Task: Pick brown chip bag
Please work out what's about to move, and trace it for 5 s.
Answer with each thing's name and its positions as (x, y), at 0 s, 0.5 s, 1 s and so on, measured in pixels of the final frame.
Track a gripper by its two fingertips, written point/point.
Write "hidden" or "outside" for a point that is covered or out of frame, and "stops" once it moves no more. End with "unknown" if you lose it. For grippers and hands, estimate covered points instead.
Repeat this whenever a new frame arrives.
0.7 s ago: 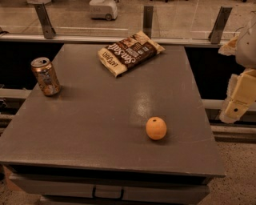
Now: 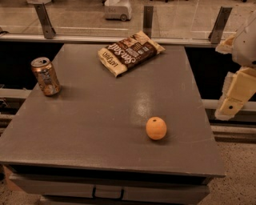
brown chip bag: (130, 53) (130, 53) (130, 53) (130, 53) (130, 53) (130, 53) (130, 53) (130, 53) (129, 53) (127, 52) (122, 46)
robot gripper: (222, 116)/(218, 49) (195, 101)/(196, 40) (168, 86)/(174, 32) (148, 74)/(157, 26) (138, 68)/(152, 25) (130, 64)/(147, 25) (125, 61)/(141, 30) (121, 59)/(136, 34) (119, 59)/(134, 37) (122, 57)/(131, 41) (122, 44)/(127, 38)

